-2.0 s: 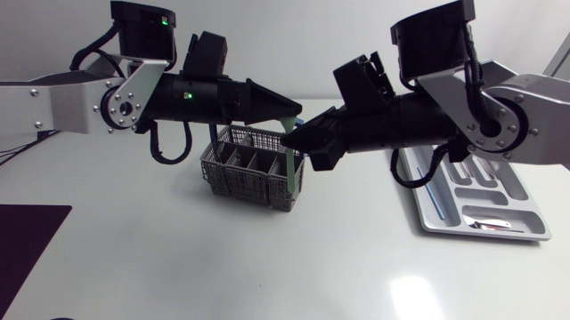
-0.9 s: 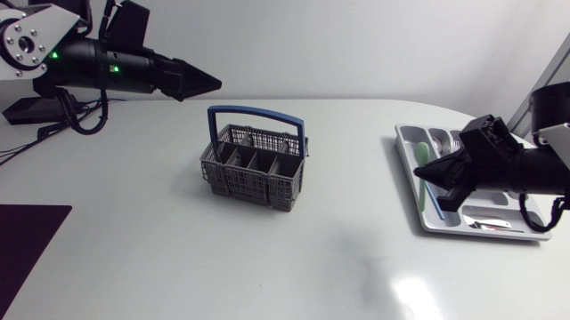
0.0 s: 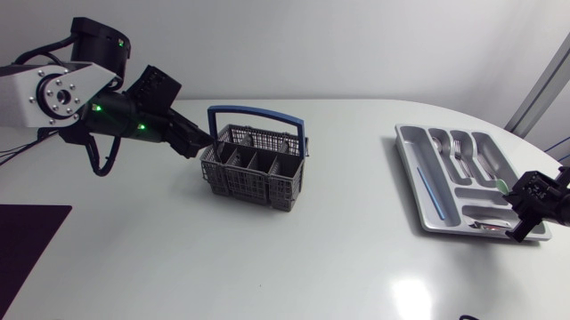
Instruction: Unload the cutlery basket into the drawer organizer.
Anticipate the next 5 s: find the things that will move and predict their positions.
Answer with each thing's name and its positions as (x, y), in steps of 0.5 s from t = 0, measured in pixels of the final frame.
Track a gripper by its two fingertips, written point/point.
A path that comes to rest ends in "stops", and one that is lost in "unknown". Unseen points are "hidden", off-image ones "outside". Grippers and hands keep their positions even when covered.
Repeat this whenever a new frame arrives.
green plastic spoon: (512, 199) (501, 224) stops
small metal spoon: (221, 167) (221, 167) (221, 167) (232, 172) (243, 176) (245, 177) hidden hidden hidden hidden hidden
gray cutlery basket with blue handle: (255, 163) (255, 163) (255, 163) (266, 163) (277, 164) (280, 164) (280, 164) (280, 164) (280, 164) (281, 164) (285, 165)
robot's left gripper: (197, 127)/(215, 141) (176, 132)/(193, 144) (184, 155)/(199, 165) (199, 158)/(213, 168) (218, 169)/(231, 183) (212, 161)/(226, 176) (209, 165)/(222, 179) (205, 161)/(218, 175) (205, 164)/(218, 178) (205, 169)/(218, 183) (207, 168)/(220, 183)
robot's right gripper: (502, 200)/(502, 200) (500, 227)/(519, 206) (481, 201)/(513, 171) (398, 177)/(429, 150) (328, 162)/(357, 144) (264, 158)/(292, 148) (232, 166)/(256, 158) (235, 162)/(252, 158) (236, 160)/(241, 159) (234, 162)/(235, 162) (250, 156)/(250, 156)

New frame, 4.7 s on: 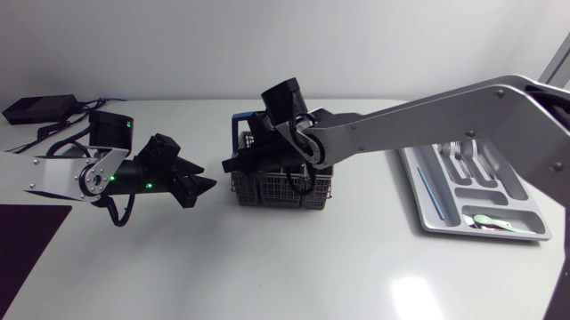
small metal spoon: hidden hidden (260, 140) (301, 114) (411, 160) (501, 198) (500, 215) (500, 228) stops
robot's left gripper: (205, 169)/(218, 183) (209, 167)/(222, 182) (208, 167)/(221, 182) (206, 164)/(220, 181) (210, 165)/(223, 183) (207, 166)/(221, 184) (204, 165)/(219, 182) (205, 164)/(219, 182) (212, 159)/(226, 173) (221, 160)/(234, 171) (222, 162)/(235, 173)
robot's right gripper: (237, 164)/(237, 164) (251, 154)/(251, 154) (251, 120)/(251, 120) (292, 90)/(292, 90) (413, 144)/(413, 144) (488, 190)/(488, 190) (506, 209)/(506, 209) (496, 214)/(520, 194) (400, 189)/(426, 170) (343, 166)/(368, 154) (328, 169)/(353, 156)

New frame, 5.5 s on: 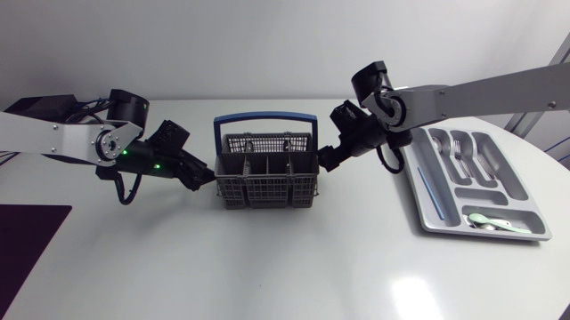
robot's left gripper: (210, 165)/(222, 176) (210, 165)/(223, 176) (211, 163)/(224, 174) (208, 161)/(222, 173) (171, 141)/(194, 158) (124, 132)/(158, 148) (91, 135)/(135, 150) (74, 164)/(123, 173) (72, 186)/(122, 191) (70, 194)/(120, 197) (70, 194)/(120, 197)
robot's right gripper: (316, 166)/(341, 152) (317, 168)/(342, 155) (319, 176)/(344, 162) (325, 180)/(351, 166) (358, 173)/(388, 158) (416, 162)/(454, 150) (462, 164)/(515, 153) (464, 183)/(521, 176) (450, 196)/(502, 195) (448, 198)/(499, 198) (448, 198)/(499, 198)

